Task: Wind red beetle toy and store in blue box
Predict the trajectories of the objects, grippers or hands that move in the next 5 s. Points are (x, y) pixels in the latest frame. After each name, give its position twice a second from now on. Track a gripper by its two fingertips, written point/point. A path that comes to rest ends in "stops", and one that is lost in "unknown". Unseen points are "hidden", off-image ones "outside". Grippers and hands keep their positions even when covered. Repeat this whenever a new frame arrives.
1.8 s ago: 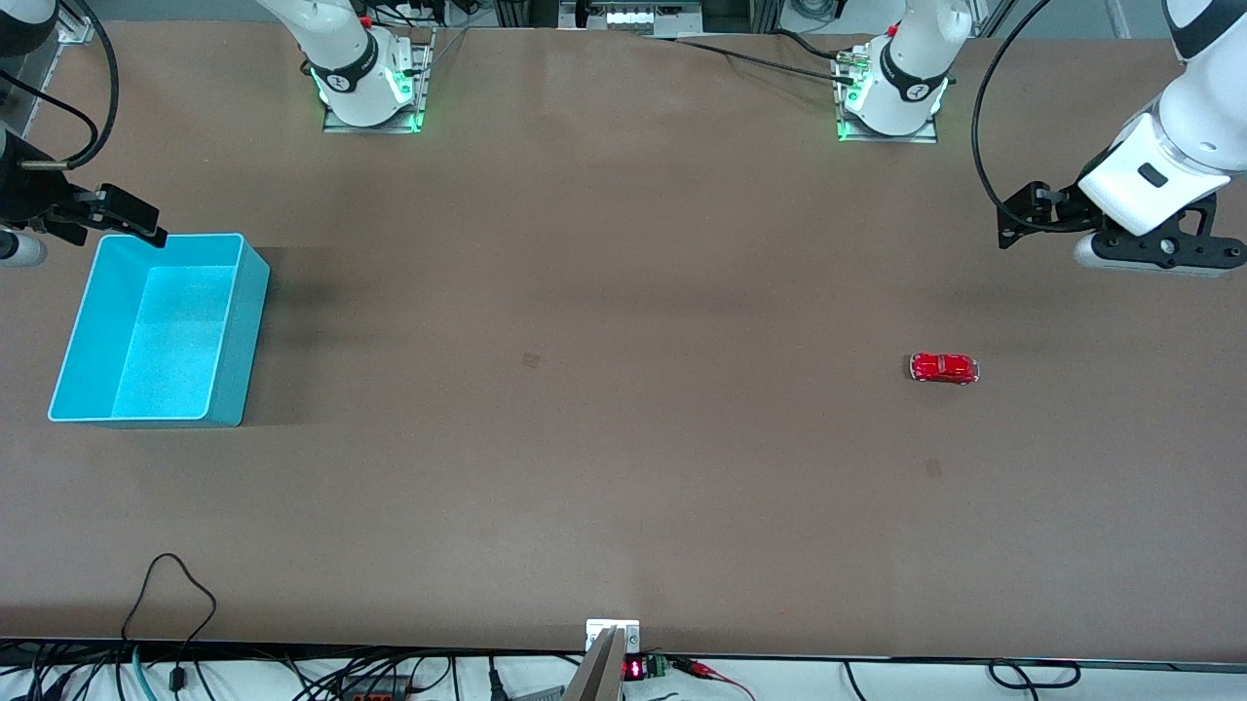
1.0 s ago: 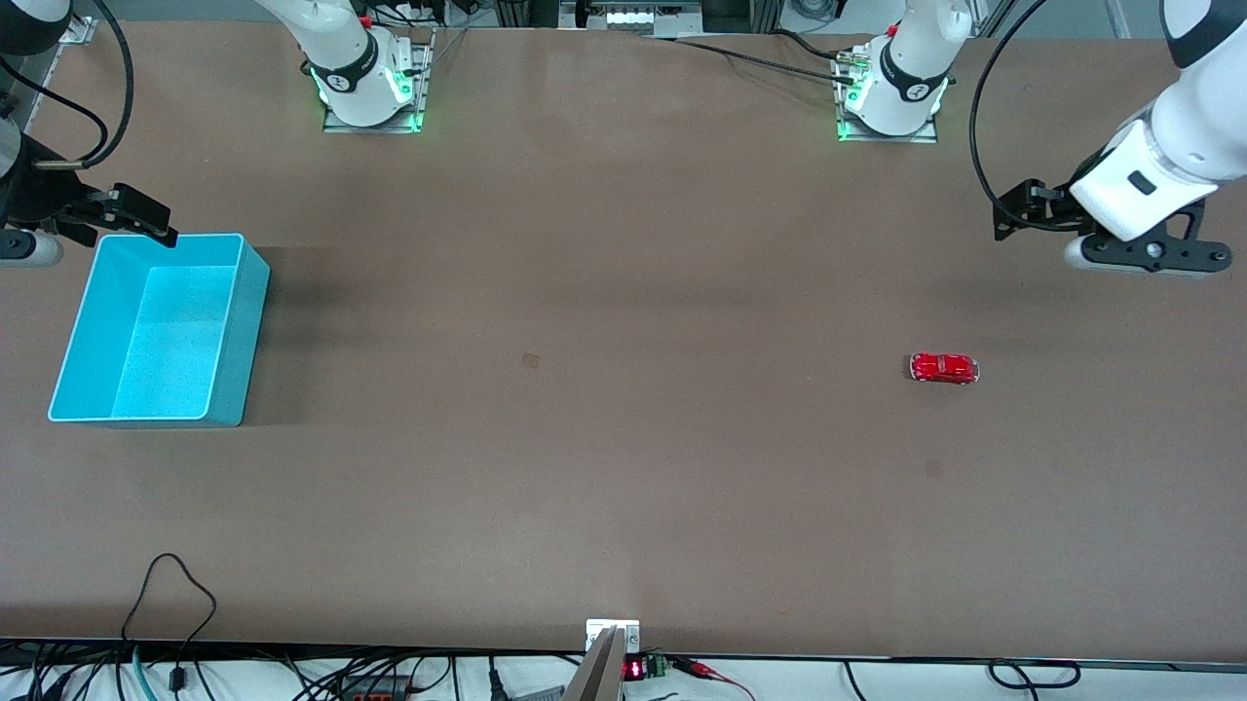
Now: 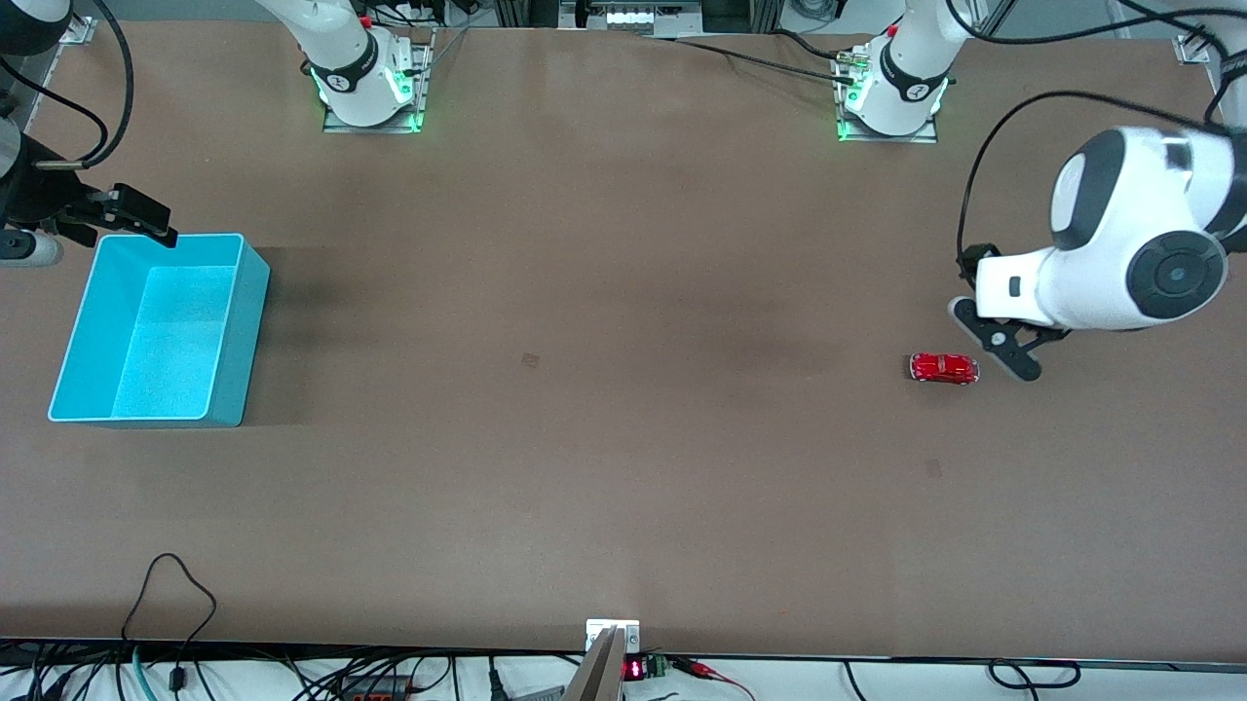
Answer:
red beetle toy car: (943, 368) (943, 368) (943, 368) (953, 368) (972, 369) (991, 370) (1001, 370) (979, 369) (817, 364) (655, 359) (496, 353)
robot's left gripper: (968, 273)/(1013, 317) (972, 342)/(992, 394) (966, 346)/(979, 394) (939, 344)/(947, 382) (938, 355)/(942, 376) (972, 356)/(977, 378) (1011, 357)/(1017, 379) (1000, 355)/(1010, 397) (1031, 337)/(1041, 390) (1046, 307)/(1071, 363) (1049, 275)/(1094, 327)

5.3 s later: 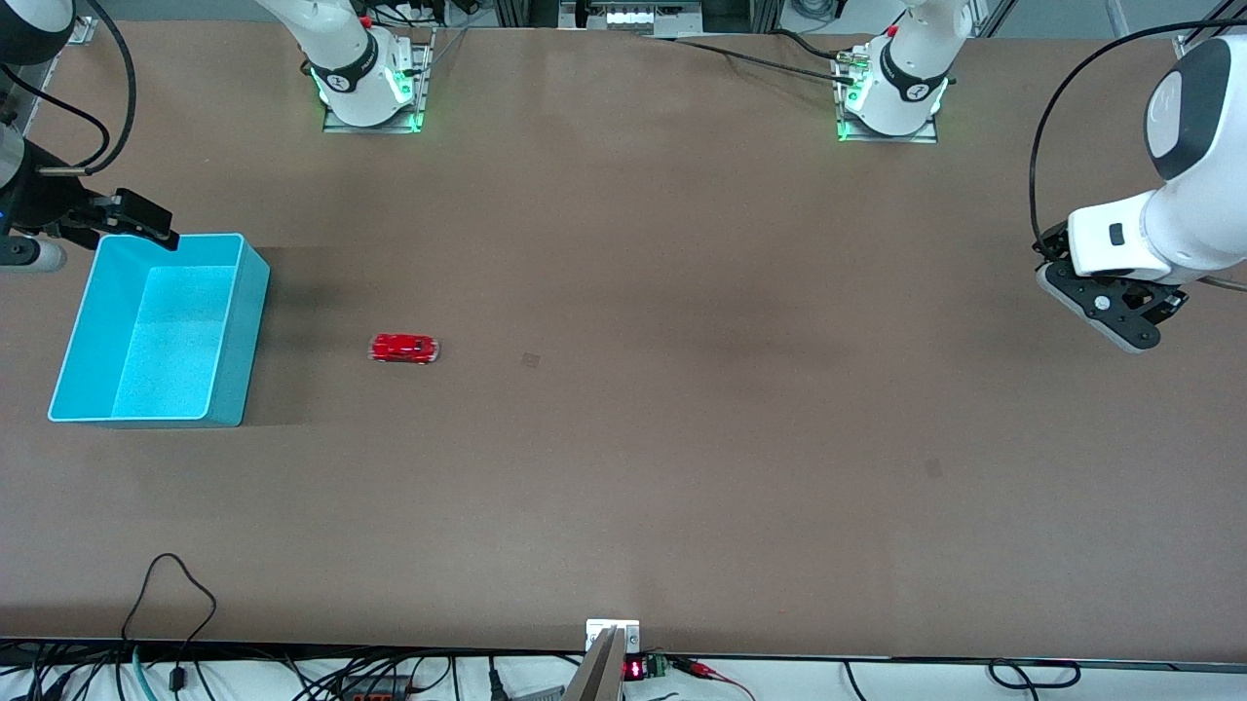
red beetle toy car: (403, 349) (354, 346) (305, 343) (296, 343) (296, 343) (296, 343) (296, 343) (296, 343) (296, 343) (298, 354) (295, 369)
robot's left gripper: (1044, 267)/(1103, 311) (1020, 275)/(1089, 304) (1018, 287)/(1091, 301) (1021, 289)/(1096, 292) (1021, 266)/(1094, 268) (1014, 238)/(1090, 242) (1023, 244)/(1101, 248) stops
robot's right gripper: (104, 243)/(177, 244) (110, 248)/(182, 249) (117, 253)/(188, 254) (155, 281)/(221, 281) (189, 333)/(250, 312) (241, 353)/(281, 312) (270, 371)/(286, 321) (291, 357)/(303, 309) (298, 366)/(306, 319) (303, 360)/(308, 333) (301, 387)/(314, 363)

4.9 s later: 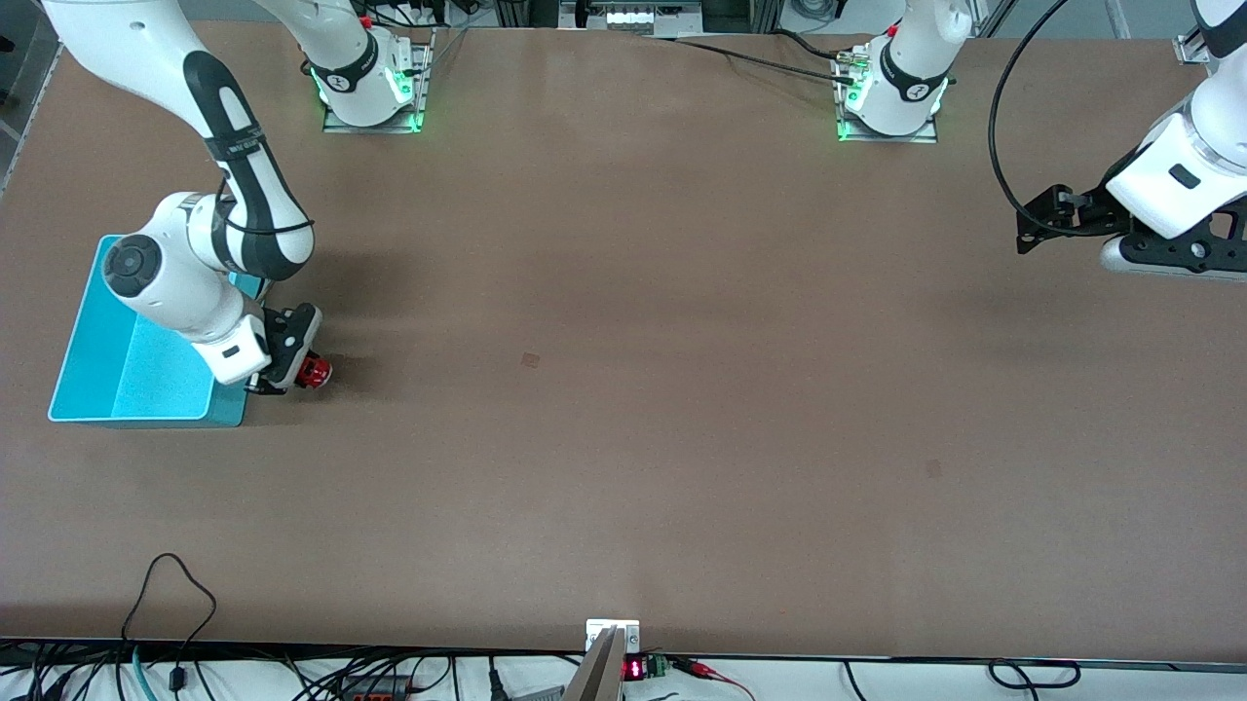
red beetle toy car: (300, 368) (264, 378) (192, 357) (187, 346) (185, 334) stops
robot's right gripper: (302, 382)/(313, 358) (264, 392)/(289, 372) (187, 369)/(216, 360) (156, 335)/(181, 334) (161, 337)/(187, 336) (177, 338)/(202, 337) (173, 340)/(208, 339) (127, 345)/(179, 343) (99, 356)/(159, 351) (108, 322)/(180, 319) (78, 285)/(151, 285)

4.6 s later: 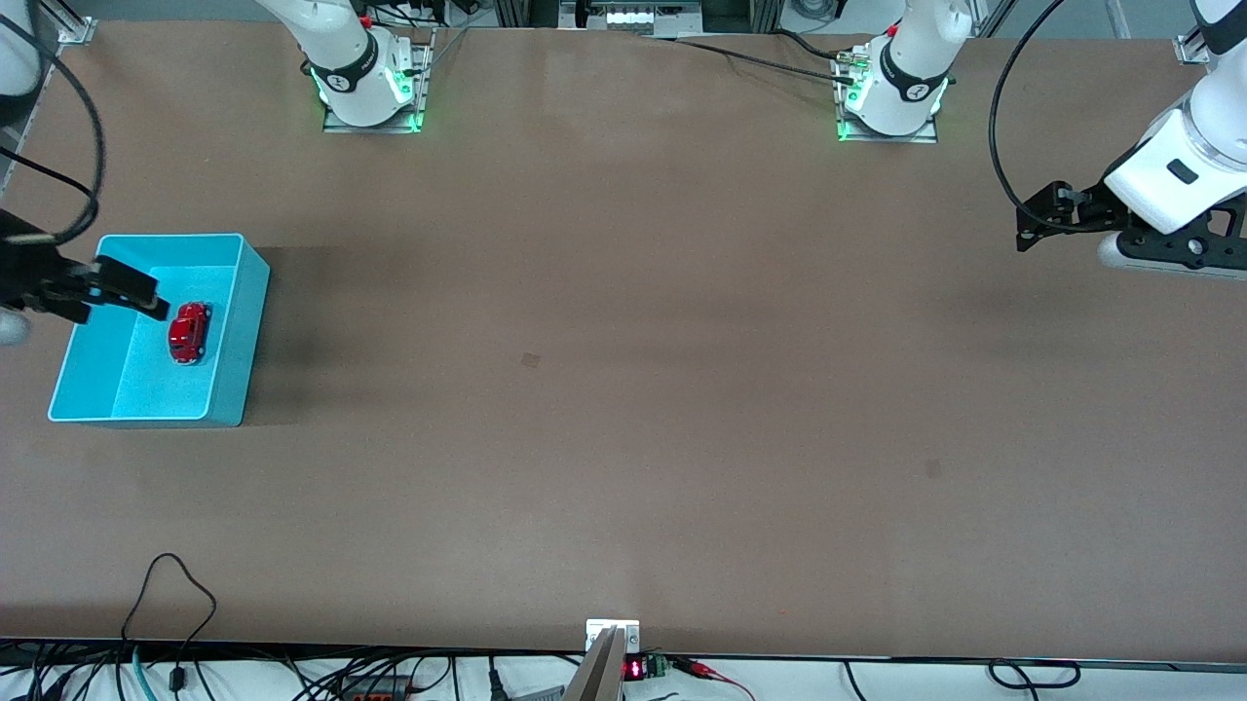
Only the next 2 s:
robot's right gripper: (94, 314)/(166, 312) (79, 280)/(153, 280) (79, 239)/(153, 242) stops

